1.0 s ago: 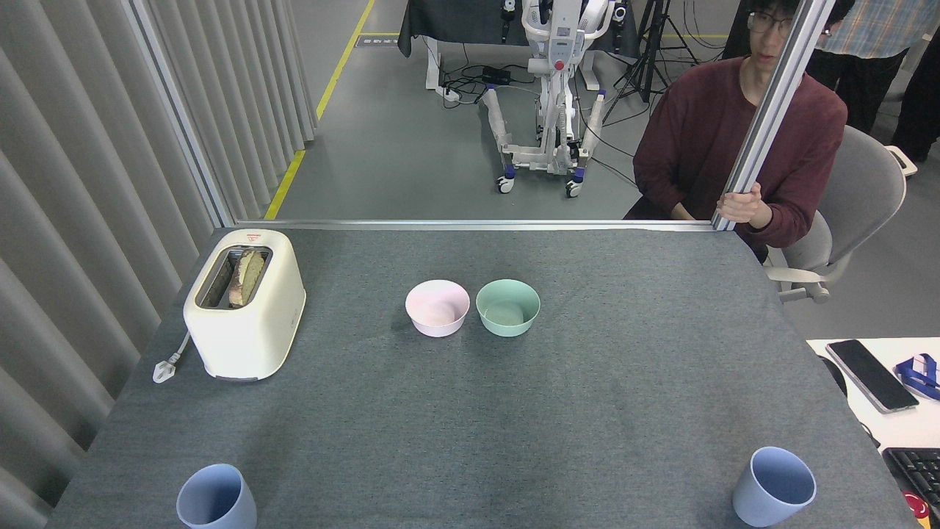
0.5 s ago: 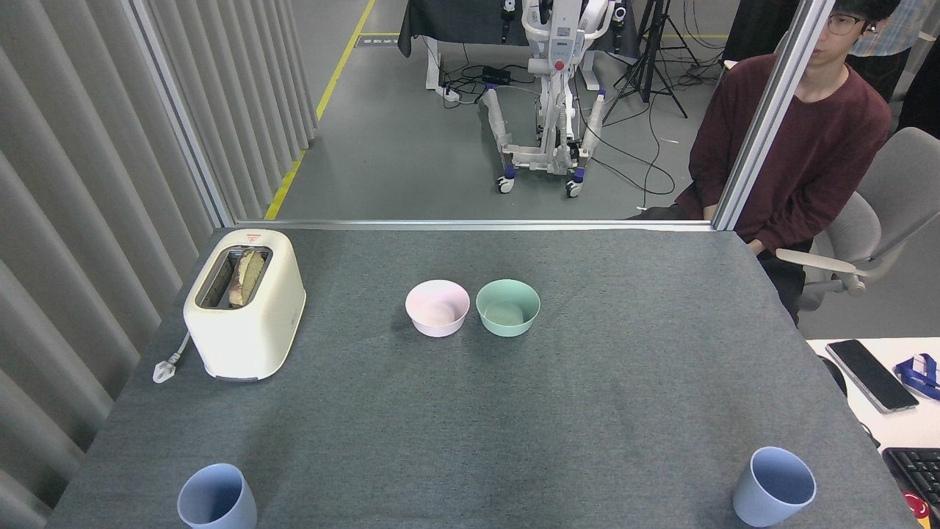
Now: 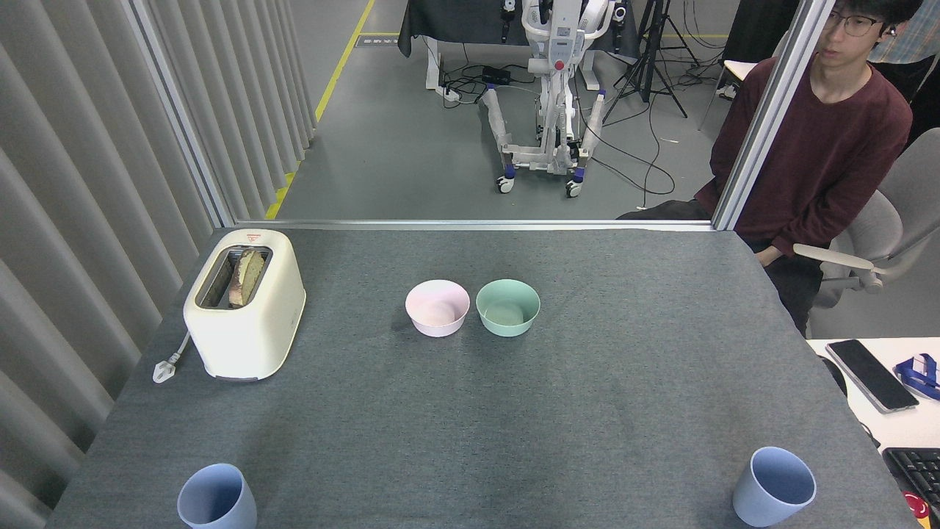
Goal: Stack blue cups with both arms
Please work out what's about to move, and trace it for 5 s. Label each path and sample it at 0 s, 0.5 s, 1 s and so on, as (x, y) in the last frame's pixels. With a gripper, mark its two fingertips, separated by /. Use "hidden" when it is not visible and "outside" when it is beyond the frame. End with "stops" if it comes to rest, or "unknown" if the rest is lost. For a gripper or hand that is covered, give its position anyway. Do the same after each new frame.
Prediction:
blue cup: (219, 503) (218, 501) (310, 481) (498, 491) (501, 495) (505, 504) (498, 495) stops
blue cup: (773, 486) (773, 486) (773, 486) (773, 486) (773, 486) (773, 486) (773, 486) (773, 486) (773, 486) (773, 477) (708, 464)
robot's left gripper: outside (180, 503)/(243, 496) (284, 460)/(316, 463) (491, 460)/(521, 483) (478, 459)/(532, 499) (463, 489)/outside (367, 493)/(425, 519) (234, 502)/(298, 500) (230, 502)/(294, 499) stops
robot's right gripper: outside outside outside outside outside outside outside outside (830, 517)/(758, 505) (810, 482)/(762, 475) (755, 452)/(738, 454)

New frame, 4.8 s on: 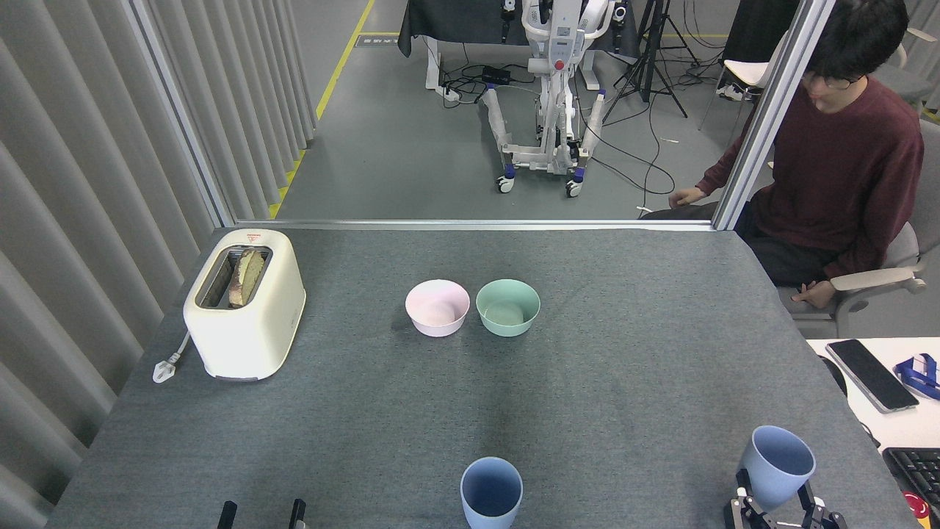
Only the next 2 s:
blue cup: (774, 467) (638, 461) (520, 441) (490, 448) (492, 478)
robot's right gripper: (781, 467)/(765, 465) (638, 459)/(623, 467) (528, 438)/(513, 448) (513, 439)/(477, 466) (534, 432)/(474, 474)

